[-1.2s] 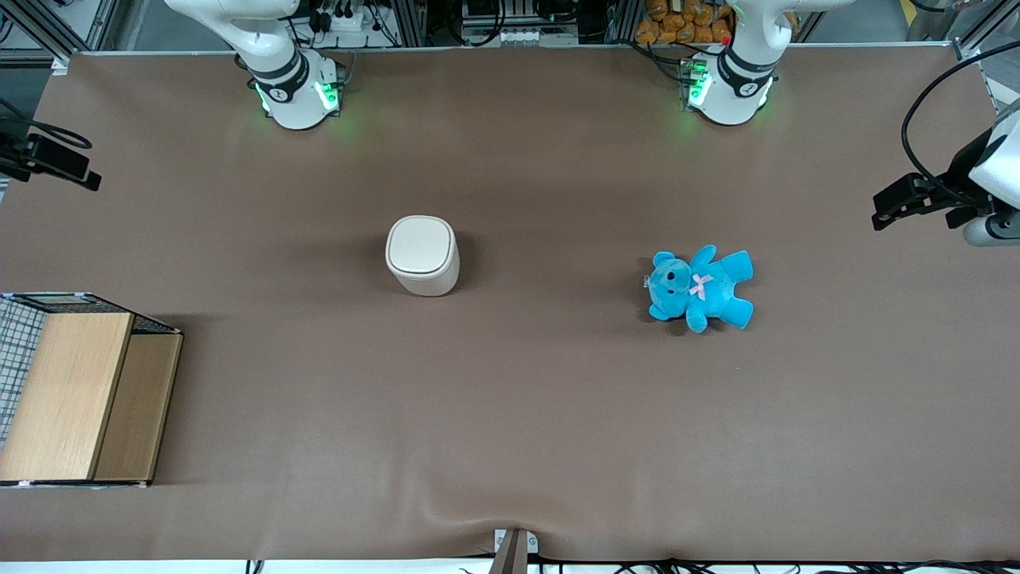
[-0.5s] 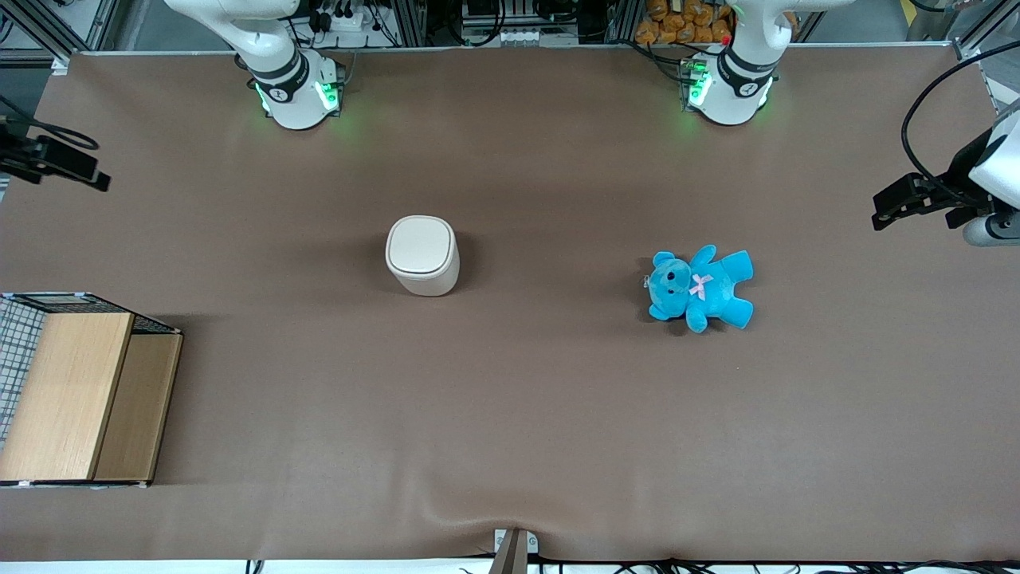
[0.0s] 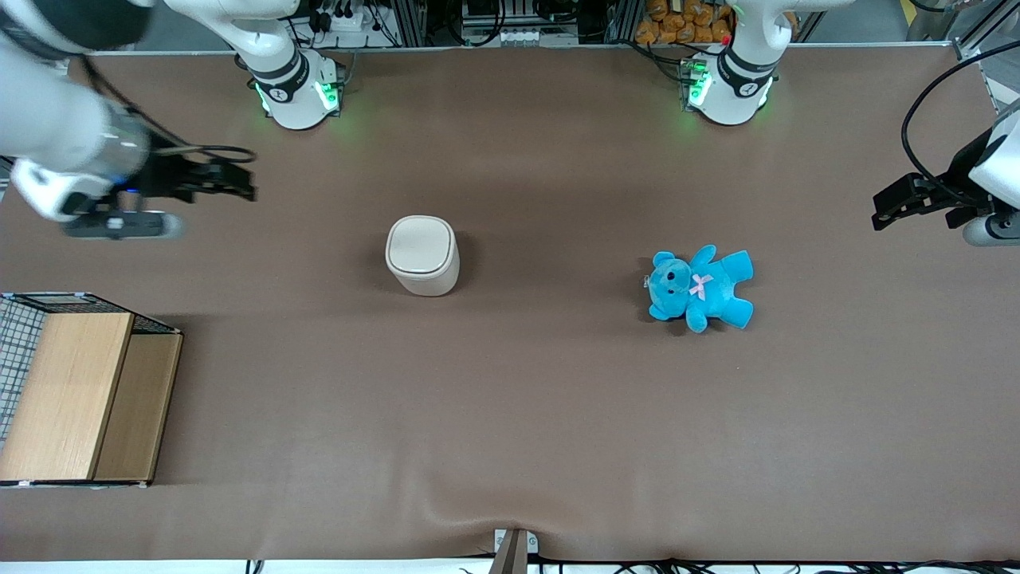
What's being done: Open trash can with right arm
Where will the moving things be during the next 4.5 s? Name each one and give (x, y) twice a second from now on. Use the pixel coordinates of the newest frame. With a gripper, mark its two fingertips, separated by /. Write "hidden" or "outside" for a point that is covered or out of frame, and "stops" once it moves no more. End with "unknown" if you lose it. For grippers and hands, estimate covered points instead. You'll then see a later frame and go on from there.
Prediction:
left gripper: (253, 199)/(253, 187) (309, 216)/(309, 204) (365, 233)/(365, 222) (418, 249)/(418, 240) (430, 253)/(430, 243) (419, 248)/(419, 238) (351, 245)/(352, 234) (224, 266)/(224, 255) (163, 228)/(165, 216) (102, 190)/(105, 178)

